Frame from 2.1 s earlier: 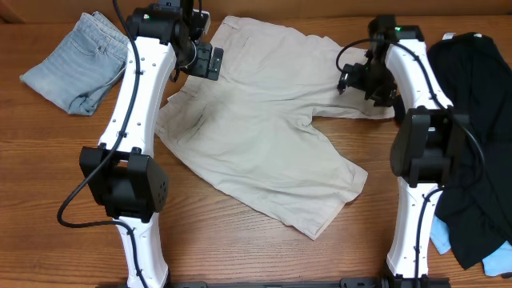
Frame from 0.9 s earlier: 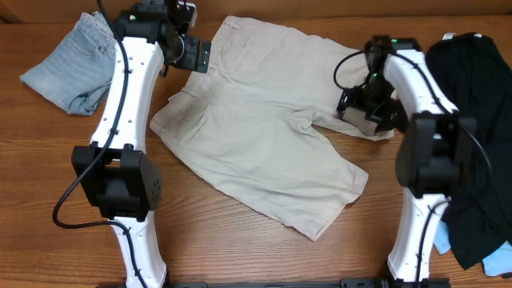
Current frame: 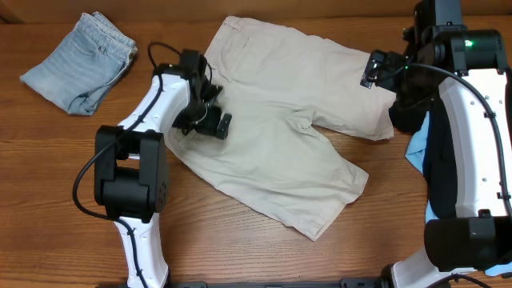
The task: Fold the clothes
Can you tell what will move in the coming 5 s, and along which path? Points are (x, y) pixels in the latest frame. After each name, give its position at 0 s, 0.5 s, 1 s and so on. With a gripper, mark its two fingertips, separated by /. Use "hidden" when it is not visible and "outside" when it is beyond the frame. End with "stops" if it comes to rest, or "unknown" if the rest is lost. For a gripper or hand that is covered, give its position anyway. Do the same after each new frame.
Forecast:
beige shorts: (269, 120) (266, 129) (264, 137) (264, 138) (264, 138) (264, 138) (264, 138) (264, 138) (261, 133) (257, 124) (253, 115)
robot's left gripper: (193, 130)/(225, 138) (180, 160)/(215, 162) (180, 176)/(216, 173) (160, 147)/(203, 140) (137, 170)/(181, 158) (119, 183)/(143, 161) (137, 182)/(148, 170) (144, 173)/(146, 171) (144, 173)/(145, 171) (144, 172)/(145, 172) (126, 148)/(127, 147)
robot's right gripper: (361, 81)/(401, 97) (360, 77)/(401, 92) (357, 83)/(397, 98) (355, 130)/(403, 144) (321, 197)/(362, 211) (311, 215)/(344, 228) (327, 221)/(347, 232) (327, 238)/(343, 248) (316, 237)/(335, 249) (323, 245)/(324, 245) (333, 193)/(333, 193)

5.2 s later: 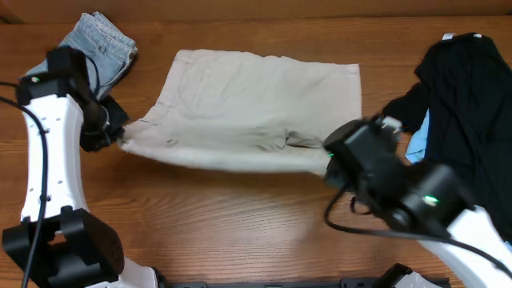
beige shorts: (252, 112) (251, 118) (250, 126) (251, 129) (250, 126) (247, 121) (244, 116) stops
robot's left gripper: (117, 137)/(118, 136) (119, 139)/(119, 138) (119, 143)/(120, 142) (120, 134)/(121, 134) (127, 116)/(127, 115) (133, 82)/(136, 80) (129, 87)/(161, 69) (129, 105)/(167, 95) (121, 105)/(159, 99) (115, 109)/(151, 103) (134, 119)/(166, 115)
robot's right gripper: (347, 161)/(347, 161) (380, 168)/(380, 168) (371, 141)/(371, 141) (352, 95)/(352, 95) (353, 90)/(353, 90) (340, 81)/(340, 81) (327, 84)/(360, 98) (327, 109)/(361, 117) (322, 110)/(335, 112) (327, 114)/(329, 115) (326, 119)/(328, 120)

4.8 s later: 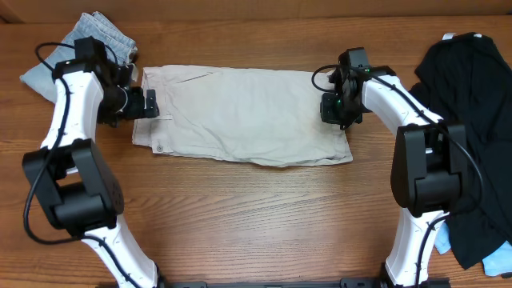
beige shorts: (244, 115) (244, 115) (244, 115) (251, 114) (255, 113) (260, 114) (264, 118) (260, 124) (251, 125) (243, 125) (247, 123)
robot's left gripper: (125, 117)/(160, 113) (140, 123)/(170, 119) (143, 122)/(173, 117) (155, 115)/(185, 114) (168, 114)/(184, 113) (181, 116)/(184, 115) (185, 124)/(188, 123) (173, 119)/(176, 119) (157, 106)/(161, 105) (171, 100)/(175, 100) (173, 95)/(177, 96)
robot's right gripper: (326, 119)/(328, 119) (326, 119)/(328, 119) (326, 120)/(328, 120) (326, 120)/(328, 120) (326, 120)/(328, 120) (326, 121)/(328, 121) (323, 123)/(329, 124) (323, 108)/(333, 109) (325, 117)/(333, 118) (324, 124)/(324, 124) (315, 129)/(315, 129)

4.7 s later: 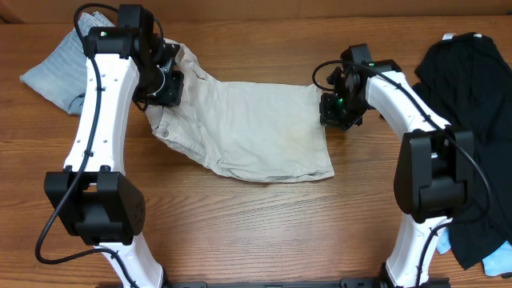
beige shorts: (240, 125) (251, 121) (263, 121) (276, 128) (277, 130) (278, 130) (280, 130) (281, 129) (272, 122) (260, 108) (260, 108)
robot's left gripper: (174, 100)/(178, 101) (172, 84)/(177, 84) (233, 91)/(237, 93) (279, 116)/(289, 119) (266, 114)/(302, 121) (258, 86)/(294, 100) (260, 136)/(289, 156) (247, 158)/(276, 177) (221, 143)/(248, 165) (218, 102)/(247, 125) (265, 119)/(287, 146)
robot's right gripper: (322, 123)/(322, 123) (315, 135)/(315, 135) (315, 135)/(315, 135) (315, 136)/(315, 136) (341, 91)/(354, 95) (344, 94)/(362, 100) (370, 93)/(389, 103) stops

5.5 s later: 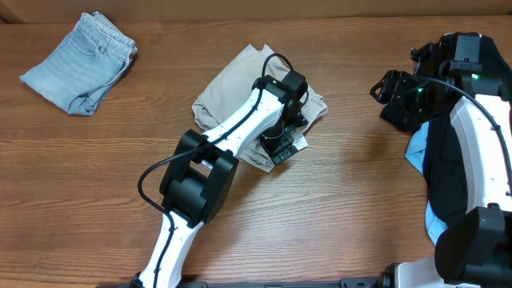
beige shorts: (260, 108) (259, 106) (258, 104) (256, 103) (252, 99) (249, 88) (246, 77) (226, 53) (163, 26) (100, 24) (78, 23)
robot's left gripper: (259, 135)/(279, 161) (258, 136)/(273, 156) (263, 141)/(265, 144) (262, 141)/(264, 144) (265, 127)/(268, 130) (262, 102)/(266, 105) (251, 82)/(255, 85) (222, 46)/(226, 49) (156, 14)/(162, 15) outside outside

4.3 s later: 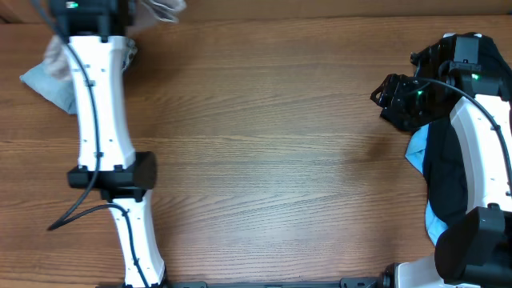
beige shorts: (108, 24) (87, 23) (66, 22) (80, 40) (93, 56) (98, 62) (101, 67) (101, 73) (107, 83) (115, 77) (132, 54)
folded blue denim shorts: (81, 64) (81, 64) (81, 64) (81, 64) (81, 64) (81, 64) (81, 64) (82, 69) (86, 78) hidden (114, 53)
robot's left gripper: (89, 3)/(96, 3) outside outside (28, 23)/(34, 23) (53, 66)/(96, 67) (38, 26)/(85, 29) (45, 61)/(85, 62) (52, 88)/(89, 80) (70, 113)/(99, 94) (80, 107)/(102, 81) (96, 75)/(118, 51)

